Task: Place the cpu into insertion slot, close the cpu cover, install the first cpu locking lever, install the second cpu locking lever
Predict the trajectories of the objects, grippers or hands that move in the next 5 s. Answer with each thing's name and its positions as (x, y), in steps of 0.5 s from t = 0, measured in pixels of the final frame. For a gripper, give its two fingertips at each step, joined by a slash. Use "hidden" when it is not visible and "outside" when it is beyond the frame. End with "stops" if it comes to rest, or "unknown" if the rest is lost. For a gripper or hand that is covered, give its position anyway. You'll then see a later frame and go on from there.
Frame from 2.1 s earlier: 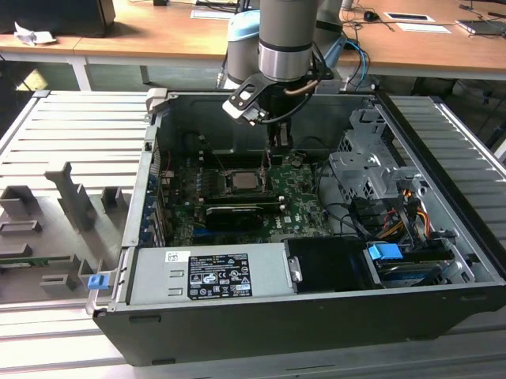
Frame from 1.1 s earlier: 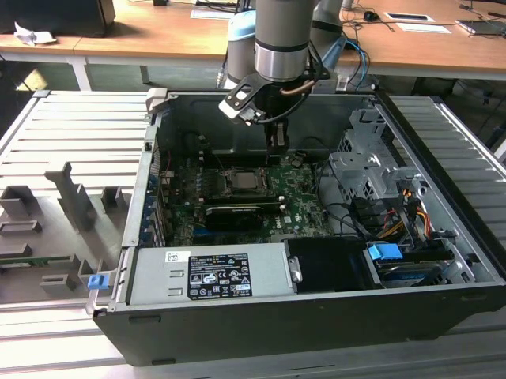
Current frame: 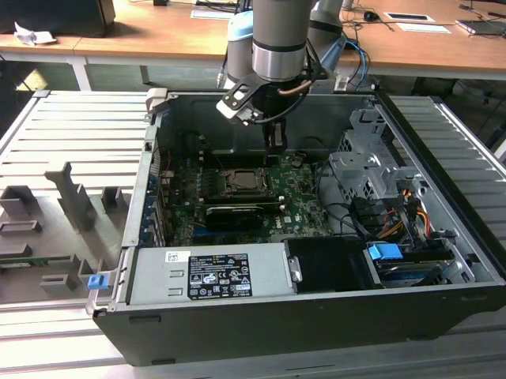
gripper: (271, 167)/(271, 167) (268, 168)/(268, 167) (259, 168)/(259, 168) (253, 169)/(253, 169) (249, 169)/(249, 169) (247, 168)/(247, 167) (247, 167)/(247, 167) (247, 166)/(247, 166) (247, 162)/(247, 162) (247, 157)/(247, 157) (247, 157)/(247, 156)

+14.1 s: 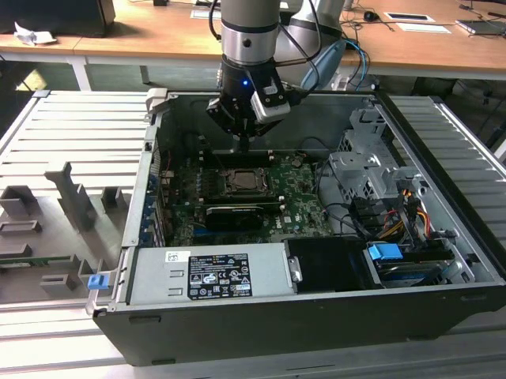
metal CPU locking lever: (218, 161) (218, 161) (218, 161) (218, 161) (218, 161) (218, 161) (218, 161) (218, 161) (218, 161) (223, 161) (234, 162)
gripper: (244, 155)/(243, 154) (243, 155)/(243, 155) (243, 155)/(243, 155) (237, 156)/(236, 156) (225, 158)/(225, 158) (214, 159)/(214, 159) (205, 161)/(205, 162) (204, 159)/(203, 159) (204, 157)/(204, 157) (211, 157)/(210, 157) (223, 157)/(222, 157)

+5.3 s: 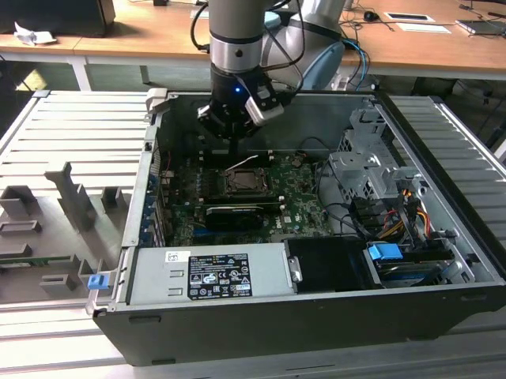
gripper: (232, 157)/(232, 157) (238, 155)/(238, 155) (239, 157)/(238, 157) (239, 161)/(239, 161) (241, 162)/(241, 162) (241, 162)/(241, 162) (241, 163)/(241, 163) stops

